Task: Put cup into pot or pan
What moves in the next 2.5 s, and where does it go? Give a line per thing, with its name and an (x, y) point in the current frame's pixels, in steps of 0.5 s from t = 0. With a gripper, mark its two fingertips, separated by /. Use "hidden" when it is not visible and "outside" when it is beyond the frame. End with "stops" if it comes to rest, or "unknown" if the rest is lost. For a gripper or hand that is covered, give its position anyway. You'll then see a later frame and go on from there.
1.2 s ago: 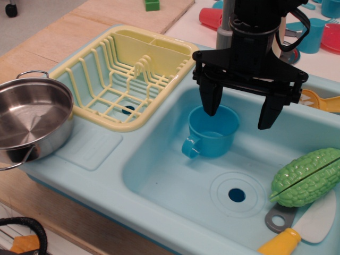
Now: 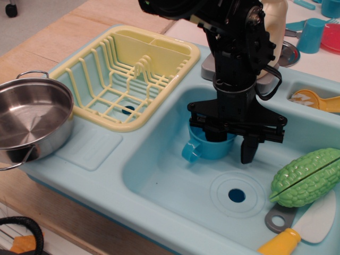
blue plastic cup: (210, 135) (190, 110) (169, 86) (122, 76) (56, 77) (4, 78)
black robot gripper: (217, 154)/(246, 163) (202, 129)/(225, 136) (188, 104)/(204, 109) (143, 92)/(157, 98) (78, 91)/(92, 96) (27, 89)/(39, 94)

